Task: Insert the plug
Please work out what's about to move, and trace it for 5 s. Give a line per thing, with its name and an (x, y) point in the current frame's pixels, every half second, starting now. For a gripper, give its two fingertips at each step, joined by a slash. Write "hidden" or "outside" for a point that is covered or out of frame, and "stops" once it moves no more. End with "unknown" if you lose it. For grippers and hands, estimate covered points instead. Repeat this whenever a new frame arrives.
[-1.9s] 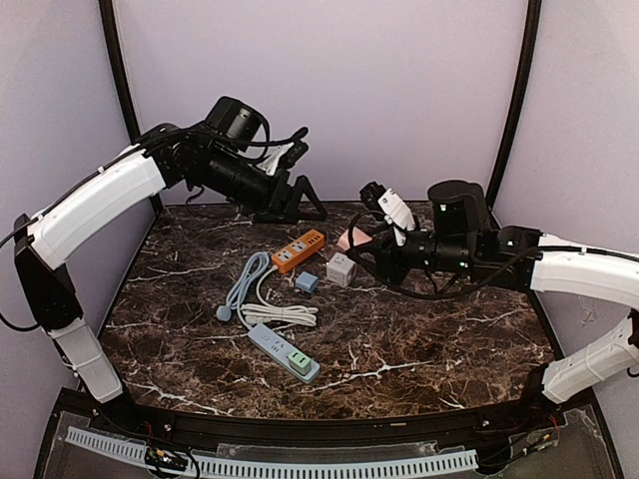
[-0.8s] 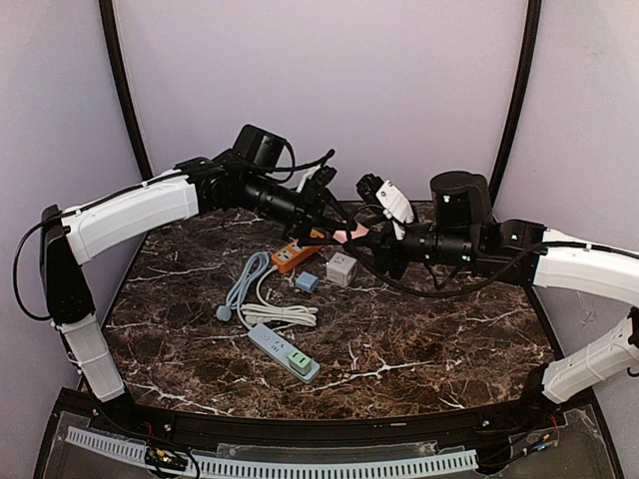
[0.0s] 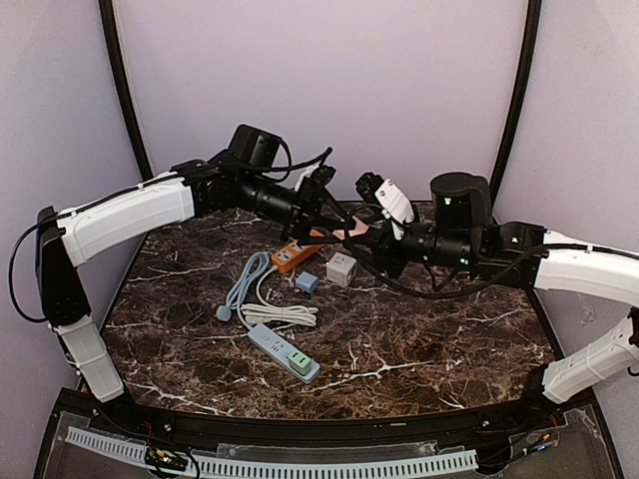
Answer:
pink plug: (350, 230) (353, 231) (354, 233) (334, 210) (330, 181) (339, 174) (350, 176) (351, 174) (355, 176) (359, 178) (359, 179)
robot's left gripper: (345, 239)/(353, 227) (347, 238)/(352, 228) (348, 237)/(351, 230) (328, 217)/(331, 211) (324, 186)/(326, 180) (330, 171)/(331, 164) (344, 181)/(345, 173) (347, 178)/(347, 170) (353, 182)/(353, 174) stops
robot's right gripper: (345, 242)/(357, 227) (347, 245)/(359, 230) (341, 251)/(370, 220) (368, 215)/(400, 205) (374, 173)/(391, 195) (367, 156)/(370, 181) (364, 159)/(365, 183) (363, 165)/(365, 187) (361, 173)/(362, 188) stops

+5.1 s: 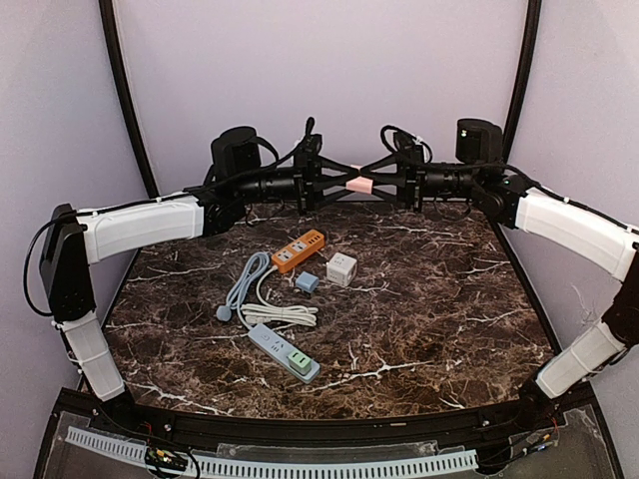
pink plug: (359, 180) (358, 180) (360, 189) (356, 202) (335, 232) (329, 253) (310, 272) (289, 305) (271, 330) (276, 335) (282, 342)
robot's left gripper: (356, 185)/(357, 177) (355, 186)/(356, 173) (329, 216)/(338, 183) (278, 238)/(302, 215) (209, 258)/(246, 254) (187, 275)/(225, 285) (170, 284)/(207, 296) (169, 287)/(206, 299) (165, 284)/(202, 295) stops
robot's right gripper: (361, 174)/(362, 187) (361, 176)/(362, 185) (363, 183)/(365, 191) (357, 199)/(361, 205) (334, 232)/(341, 236) (323, 248)/(332, 251) (307, 271)/(317, 272) (279, 310)/(289, 308) (265, 329)/(274, 324) (274, 340)/(282, 333) (277, 344)/(285, 338)

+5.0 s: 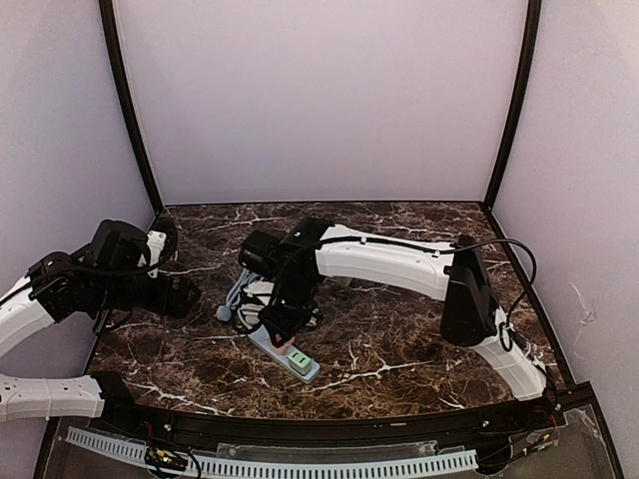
pink plug: (283, 342) (283, 341) (286, 343) (311, 348) stops
light blue power strip: (284, 352) (285, 351) (289, 352) (312, 357) stops
robot's right gripper: (277, 344)/(285, 338) (278, 342)/(285, 336) (286, 345)/(292, 338) (310, 350)/(317, 343) (308, 351)/(314, 343) (305, 352)/(313, 345) (305, 353)/(312, 345) stops

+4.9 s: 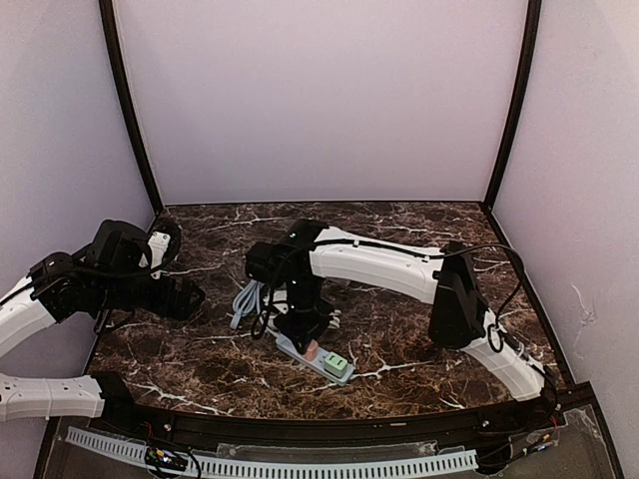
robot's left gripper: (168, 284)/(204, 296) (168, 283)/(204, 296) (168, 283)/(204, 296) (168, 282)/(204, 295) (168, 282)/(204, 295) (167, 281)/(203, 294) (166, 280)/(202, 293) (164, 282)/(201, 293) (177, 262)/(216, 267) (204, 267)/(236, 266) (232, 289)/(259, 287)
robot's right gripper: (303, 355)/(311, 349) (303, 359)/(310, 352) (303, 360)/(310, 352) (303, 360)/(310, 352) (302, 357)/(309, 349) (288, 363)/(311, 340) (283, 339)/(312, 316) (296, 320)/(332, 301) (335, 279)/(378, 268) (373, 260)/(413, 255) (388, 258)/(427, 253)

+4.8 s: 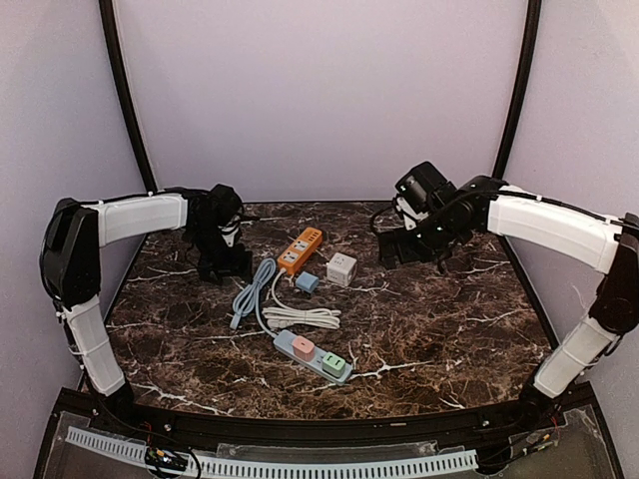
pink plug: (303, 348) (303, 348) (301, 347) (253, 337) (206, 328) stops
light blue power strip: (313, 357) (313, 357) (310, 356) (263, 346) (218, 336) stops
robot's left gripper: (223, 283)/(252, 282) (240, 295)/(260, 294) (252, 294)/(255, 294) (214, 295)/(218, 295) (161, 282)/(164, 283) (150, 277)/(178, 289) (153, 255)/(187, 265) (194, 240)/(229, 248) (251, 250)/(283, 255) (276, 253)/(301, 258) (293, 261)/(305, 266)
robot's right gripper: (381, 260)/(420, 255) (390, 258)/(429, 254) (394, 263)/(432, 259) (392, 263)/(430, 258) (392, 260)/(429, 254) (403, 252)/(441, 247) (405, 253)/(443, 248) (402, 249)/(440, 244) (406, 247)/(445, 244) (413, 255)/(452, 252) (415, 258)/(455, 255)

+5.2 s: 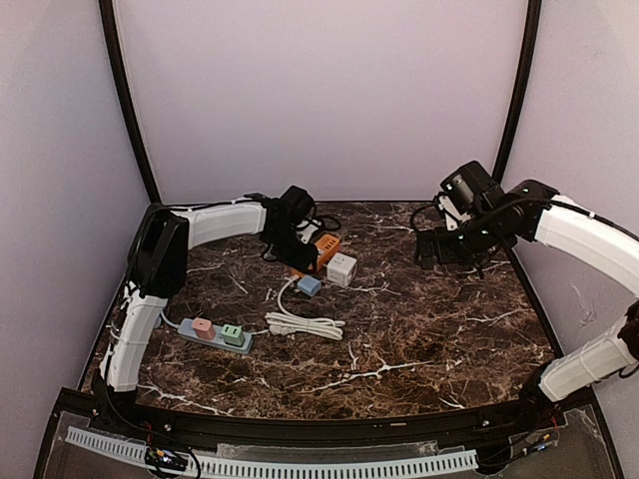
orange power strip: (315, 255) (337, 286) (344, 310) stops
white cube adapter: (341, 269) (370, 286) (390, 309) (390, 309) (390, 309) (390, 310) (391, 311) (392, 310) (394, 310) (396, 305) (398, 292)
small blue plug: (309, 285) (322, 318) (325, 343) stops
robot's left gripper: (301, 267)/(313, 273) (320, 294)/(331, 304) (321, 311)/(332, 326) (323, 278)/(346, 303) (351, 267)/(377, 289) (366, 287)/(390, 307) (375, 300)/(399, 318) (381, 311)/(397, 324) (382, 312)/(398, 325) (382, 313)/(397, 326) (385, 291)/(402, 305)
robot's right gripper: (417, 259)/(456, 257) (425, 267)/(465, 265) (424, 268)/(463, 266) (421, 263)/(460, 262) (433, 253)/(472, 254) (442, 254)/(481, 256) (443, 260)/(483, 262) stops

